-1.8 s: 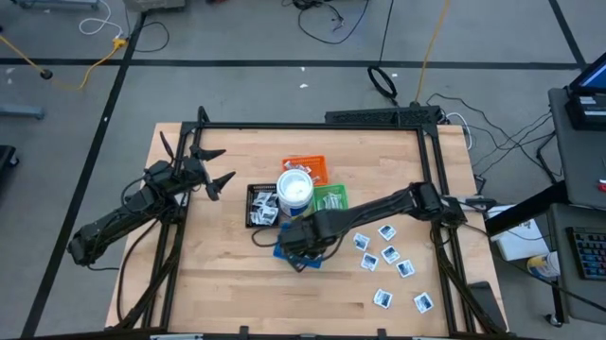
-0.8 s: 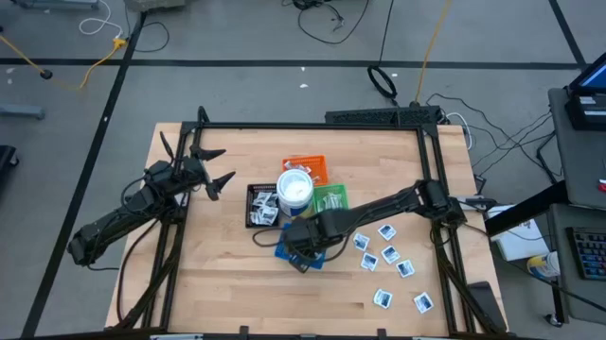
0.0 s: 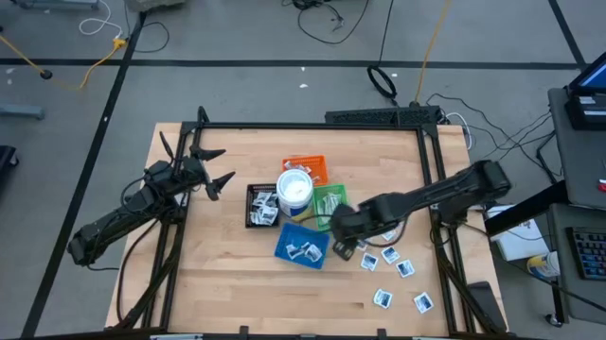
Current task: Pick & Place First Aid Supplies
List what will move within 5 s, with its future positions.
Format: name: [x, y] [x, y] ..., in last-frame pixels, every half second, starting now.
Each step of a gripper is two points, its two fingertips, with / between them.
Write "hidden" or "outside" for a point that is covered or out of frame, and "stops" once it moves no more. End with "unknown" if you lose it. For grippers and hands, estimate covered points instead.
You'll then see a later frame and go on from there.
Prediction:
blue and white wipe packet: [387, 232] hidden hidden hidden hidden hidden hidden hidden hidden hidden [306, 248]
robot's right gripper: [340, 239]/[345, 231] [373, 231]/[378, 223] [382, 232]/[388, 224] [382, 232]/[386, 227] [387, 228]/[387, 228] [383, 224]/[383, 224] [353, 233]/[353, 233] [318, 242]/[319, 242] [309, 248]/[309, 248] [304, 246]/[309, 242] [316, 239]/[323, 233]

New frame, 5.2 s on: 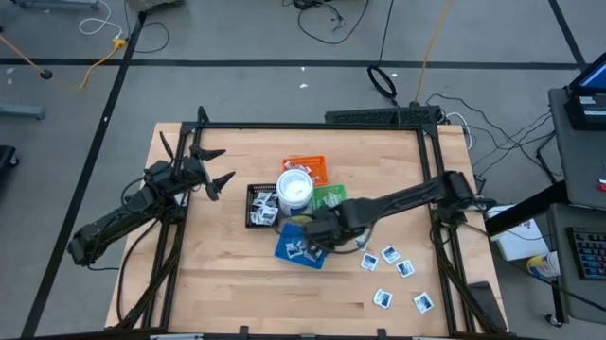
robot's right gripper: [327, 240]/[334, 235] [370, 245]/[376, 240] [389, 249]/[395, 244] [387, 255]/[393, 250] [387, 254]/[387, 254] [389, 255]/[389, 255] [388, 247]/[388, 247] [352, 247]/[352, 247] [314, 241]/[314, 241] [307, 246]/[307, 246] [302, 248]/[307, 244]

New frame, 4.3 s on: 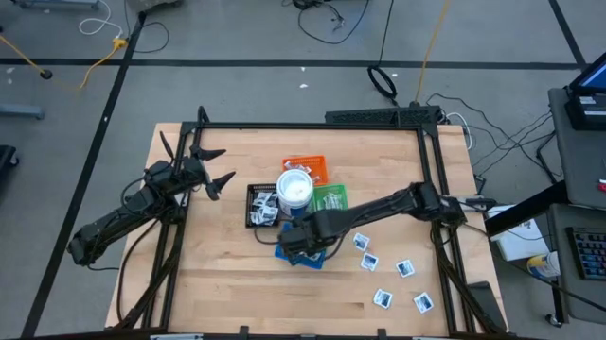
robot's right gripper: [311, 244]/[311, 244] [304, 246]/[305, 245] [302, 247]/[310, 241] [307, 251]/[315, 246] [347, 259]/[359, 252] [387, 259]/[402, 249] [397, 271]/[410, 261] [400, 271]/[410, 263] [405, 270]/[406, 270] [406, 263]/[406, 263] [392, 253]/[393, 253]

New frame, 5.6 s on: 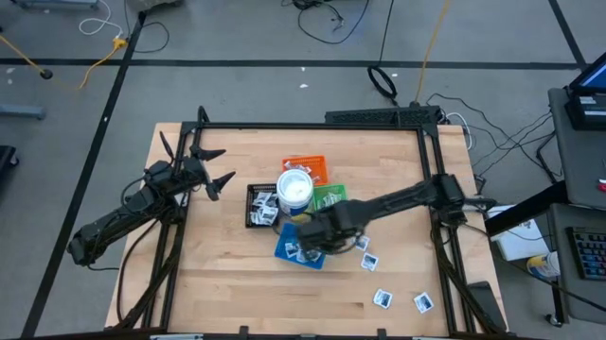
robot's right gripper: [329, 245]/[329, 245] [306, 242]/[306, 242] [303, 242]/[303, 241] [299, 242]/[308, 236] [314, 250]/[323, 244] [366, 275]/[375, 271] [409, 294]/[418, 289] [417, 307]/[425, 300] [415, 308]/[422, 301] [414, 306]/[415, 305] [407, 295]/[407, 295]

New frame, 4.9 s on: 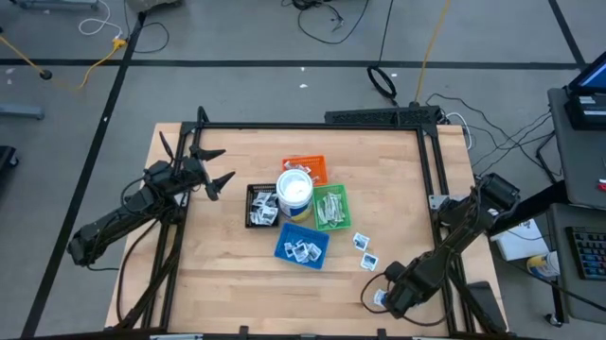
robot's right gripper: [410, 302]/[410, 302] [395, 272]/[395, 272] [355, 260]/[355, 260] [315, 247]/[315, 247] [311, 244]/[311, 244] [303, 250]/[306, 248] [313, 247]/[323, 242] [326, 261]/[335, 255] [355, 300]/[363, 292] [381, 306]/[389, 298] [381, 307]/[388, 298]

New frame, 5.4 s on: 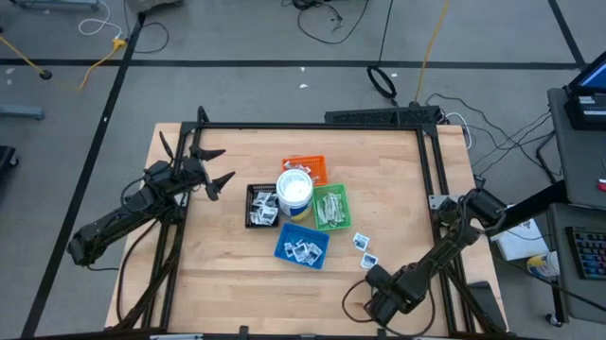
robot's right gripper: [380, 303]/[386, 296] [381, 298]/[381, 297] [385, 276]/[385, 276] [367, 264]/[367, 264] [318, 246]/[318, 246] [307, 244]/[307, 243] [309, 252]/[310, 251] [303, 252]/[310, 246] [301, 249]/[309, 243] [340, 251]/[347, 247] [358, 256]/[365, 251]

